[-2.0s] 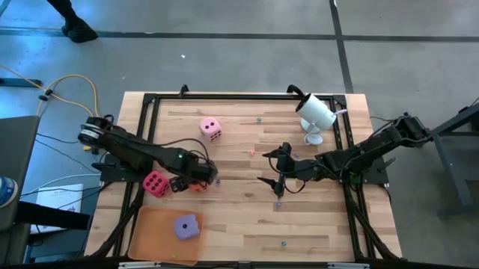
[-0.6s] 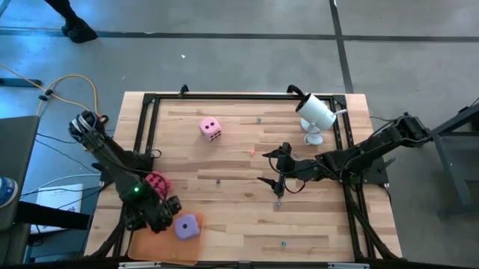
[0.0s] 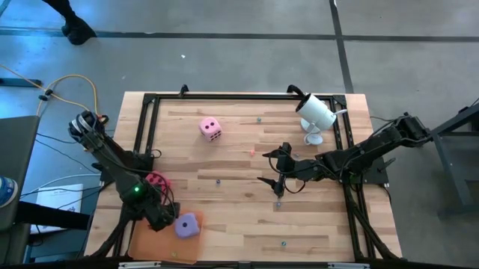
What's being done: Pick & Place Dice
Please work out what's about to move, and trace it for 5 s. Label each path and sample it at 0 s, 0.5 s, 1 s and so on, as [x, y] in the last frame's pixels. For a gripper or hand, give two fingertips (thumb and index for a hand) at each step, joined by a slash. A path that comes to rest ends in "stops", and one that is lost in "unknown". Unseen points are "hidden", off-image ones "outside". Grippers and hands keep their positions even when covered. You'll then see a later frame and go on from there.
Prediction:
large orange die: hidden [147, 235] [152, 234] [159, 232] [166, 230] [173, 226] [174, 228] [169, 232] [165, 235] [164, 232] [169, 226]
large purple die: [186, 226] [186, 226] [188, 226] [190, 224] [192, 223] [192, 223] stops
robot's left gripper: [147, 219]/[169, 219] [143, 226]/[164, 231] [144, 242]/[165, 246] [164, 228]/[175, 242] [160, 223]/[164, 243] [167, 221]/[171, 241] [174, 217]/[175, 238] [172, 218]/[172, 240] [162, 228]/[163, 248] [161, 221]/[162, 243] [168, 216]/[171, 237]
robot's right gripper: [256, 177]/[261, 156] [256, 177]/[261, 156] [256, 177]/[261, 156] [256, 177]/[261, 156] [254, 176]/[260, 157] [254, 179]/[259, 160] [257, 192]/[257, 172] [255, 198]/[253, 176] stops

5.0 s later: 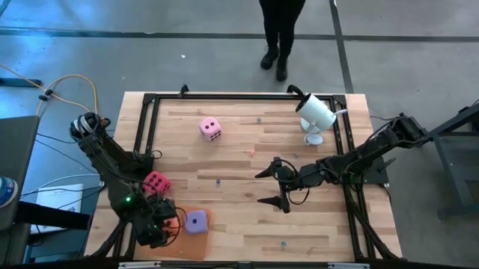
large orange die: [169, 226] [168, 228] [171, 226] [173, 222] [172, 225] [169, 231] [170, 230] [170, 230] [167, 231] [172, 238] [174, 233]
hand on the left: outside outside [273, 2]/[273, 7] outside outside outside [256, 26]/[253, 31] [252, 28]/[249, 32] stops
hand on the right: outside outside outside [283, 7]/[287, 11] outside [297, 10]/[301, 17] [293, 35]/[297, 43] stops
robot's left gripper: [168, 216]/[171, 237] [168, 217]/[169, 239] [170, 216]/[172, 237] [171, 214]/[174, 236] [170, 216]/[172, 238] [172, 221]/[169, 244] [172, 220]/[171, 243] [172, 221]/[169, 244] [167, 221]/[166, 244] [169, 226]/[168, 250] [174, 223]/[173, 246]
robot's right gripper: [256, 200]/[254, 178] [256, 200]/[254, 178] [257, 200]/[254, 178] [257, 200]/[254, 178] [256, 200]/[254, 178] [256, 212]/[250, 189] [245, 221]/[239, 196] [249, 224]/[245, 199] [249, 225]/[244, 200] [249, 232]/[240, 207] [239, 228]/[232, 202]

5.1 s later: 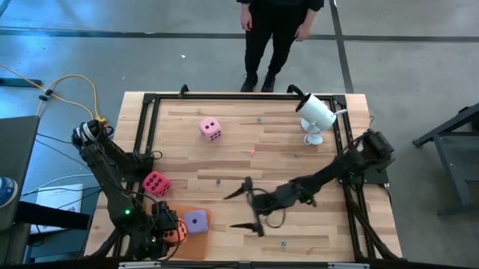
large orange die: [174, 232] [188, 229] [185, 231] [183, 232] [181, 232] [178, 231] [174, 231] [174, 228] stops
robot's left gripper: [175, 223]/[175, 246] [189, 222]/[187, 245] [185, 224]/[184, 247] [187, 220]/[186, 243] [185, 221]/[184, 244] [184, 220]/[184, 243] [180, 222]/[180, 246] [186, 217]/[186, 240] [188, 215]/[186, 239] [182, 215]/[182, 239] [185, 219]/[185, 243]
robot's right gripper: [230, 227]/[225, 201] [206, 239]/[199, 212] [197, 253]/[188, 228] [194, 252]/[184, 228] [196, 252]/[187, 230] [199, 250]/[190, 229] [188, 250]/[180, 225] [191, 249]/[181, 227] [193, 250]/[184, 228] [196, 248]/[187, 227] [187, 246]/[179, 222]

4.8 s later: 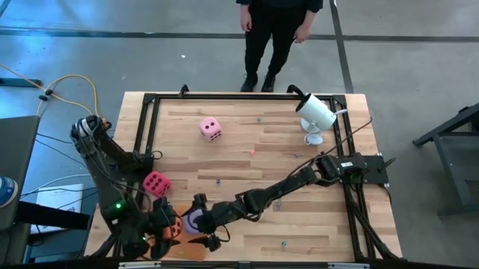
hand on the right: [293, 38]/[296, 43] [293, 38]/[296, 43] [294, 38]/[296, 43] [294, 38]/[296, 43] [293, 38]/[295, 42] [293, 37]/[295, 42] [297, 35]/[299, 39] [318, 21]/[321, 25] [338, 7]/[343, 11] outside outside
robot's left gripper: [181, 219]/[182, 242] [191, 215]/[191, 238] [197, 214]/[197, 238] [190, 215]/[188, 239] [184, 217]/[182, 243] [189, 217]/[185, 243] [188, 187]/[191, 210] [194, 186]/[195, 209] [199, 176]/[203, 198] [202, 163]/[206, 185] [199, 157]/[203, 178]
robot's right gripper: [187, 241]/[181, 217] [191, 253]/[179, 230] [195, 254]/[183, 232] [196, 254]/[184, 233] [196, 252]/[185, 229] [207, 232]/[205, 209] [238, 203]/[247, 183] [259, 211]/[273, 191] [260, 214]/[274, 194] stops

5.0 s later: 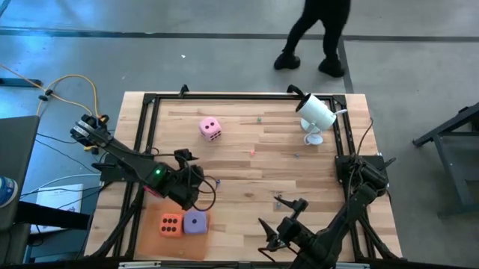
hand on the left: outside outside outside outside outside [378, 18]/[373, 24] [374, 23]/[370, 28] [370, 26]/[366, 31] stops
hand on the right: outside outside [450, 2]/[455, 5] outside outside outside [388, 4]/[391, 7] stops
robot's left gripper: [199, 157]/[203, 178] [201, 152]/[207, 173] [212, 158]/[214, 178] [216, 167]/[217, 186] [219, 166]/[219, 185] [220, 169]/[220, 189] [219, 170]/[219, 190] [218, 172]/[217, 191] stops
robot's right gripper: [259, 217]/[273, 197] [259, 217]/[273, 197] [257, 215]/[271, 196] [257, 216]/[271, 196] [250, 204]/[267, 185] [251, 203]/[267, 184] [247, 203]/[263, 185] stops

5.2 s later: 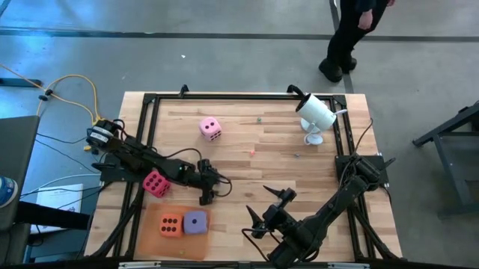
hand on the left: [370, 25]/[366, 30] [371, 25]/[367, 30] [374, 24]/[370, 28] [379, 21]/[374, 26] [380, 19]/[375, 24] [373, 21]/[369, 26] stops
hand on the right: [388, 4]/[391, 7] [388, 4]/[391, 7] [392, 3]/[394, 6] [397, 2]/[400, 5] [399, 2]/[401, 5] [395, 4]/[396, 8] stops
robot's left gripper: [216, 175]/[218, 190] [218, 177]/[219, 189] [219, 176]/[220, 187] [218, 181]/[218, 183] [201, 181]/[201, 183] [174, 223]/[173, 227] [173, 230]/[172, 238] [172, 237]/[172, 244] [174, 240]/[173, 248] [178, 234]/[174, 251] [178, 232]/[174, 253]

